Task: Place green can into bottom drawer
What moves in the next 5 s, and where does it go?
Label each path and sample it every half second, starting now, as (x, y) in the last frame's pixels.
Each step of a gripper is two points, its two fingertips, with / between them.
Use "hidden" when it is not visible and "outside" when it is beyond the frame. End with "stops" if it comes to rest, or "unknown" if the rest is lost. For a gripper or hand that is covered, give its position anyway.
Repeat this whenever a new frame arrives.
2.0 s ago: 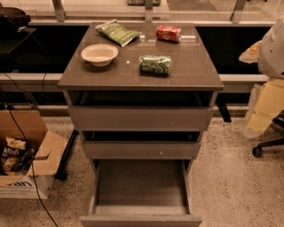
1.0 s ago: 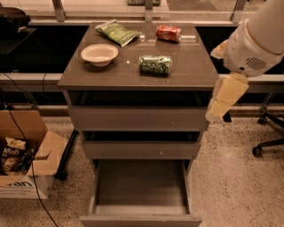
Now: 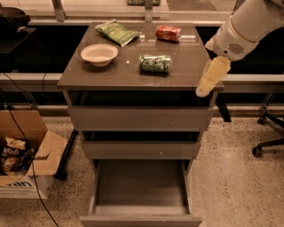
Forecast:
green can: (156, 63) (156, 64) (155, 63) (155, 63) (155, 63) (155, 63) (155, 63) (157, 63) (160, 59) (165, 62) (172, 83)
robot gripper: (201, 94)/(206, 46) (193, 91)/(203, 45) (172, 82)/(185, 38) (158, 77)/(171, 37) (151, 75)/(164, 40) (147, 75)/(160, 44) (146, 73)/(154, 53) (150, 70)/(155, 56) (155, 67)/(159, 52) (160, 70)/(165, 51) (166, 94)/(171, 69)

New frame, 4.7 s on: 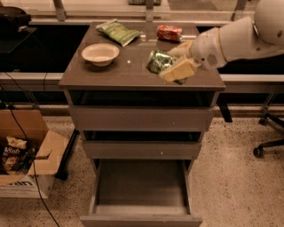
green can: (168, 67) (168, 95) (155, 130) (154, 135) (151, 145) (153, 161) (155, 178) (151, 179) (144, 177) (141, 179) (141, 182)
robot gripper: (162, 77)/(168, 55) (161, 105)/(167, 81) (149, 139)/(155, 118) (148, 144)/(154, 123) (146, 153)/(151, 133) (148, 168)/(153, 152) (150, 184)/(154, 171) (146, 184)/(151, 171) (138, 182)/(144, 171) (136, 183)/(142, 174) (136, 185)/(142, 177)

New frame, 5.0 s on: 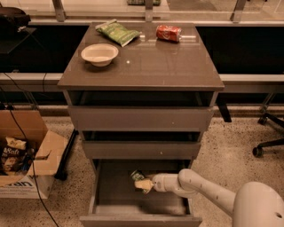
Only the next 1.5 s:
green can: (141, 182) (142, 184) (143, 187) (143, 189)

